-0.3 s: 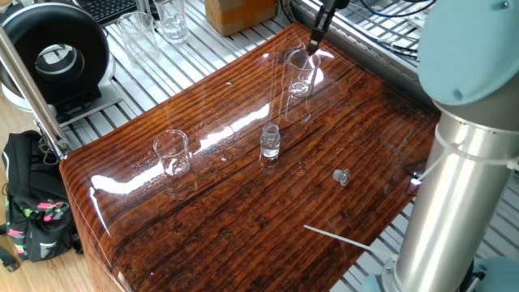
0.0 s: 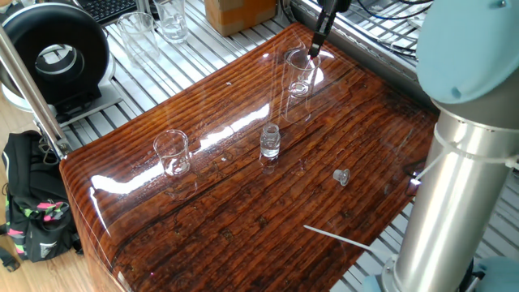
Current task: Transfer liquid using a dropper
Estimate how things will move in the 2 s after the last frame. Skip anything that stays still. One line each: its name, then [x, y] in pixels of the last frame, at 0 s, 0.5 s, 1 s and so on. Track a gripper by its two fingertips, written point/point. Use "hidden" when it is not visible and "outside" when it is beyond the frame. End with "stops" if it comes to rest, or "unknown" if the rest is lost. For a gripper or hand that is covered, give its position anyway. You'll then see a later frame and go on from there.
gripper: [310, 58]/[314, 49] [311, 49]/[315, 38] [299, 39]/[304, 28] [286, 39]/[287, 37] [273, 43]/[274, 42]

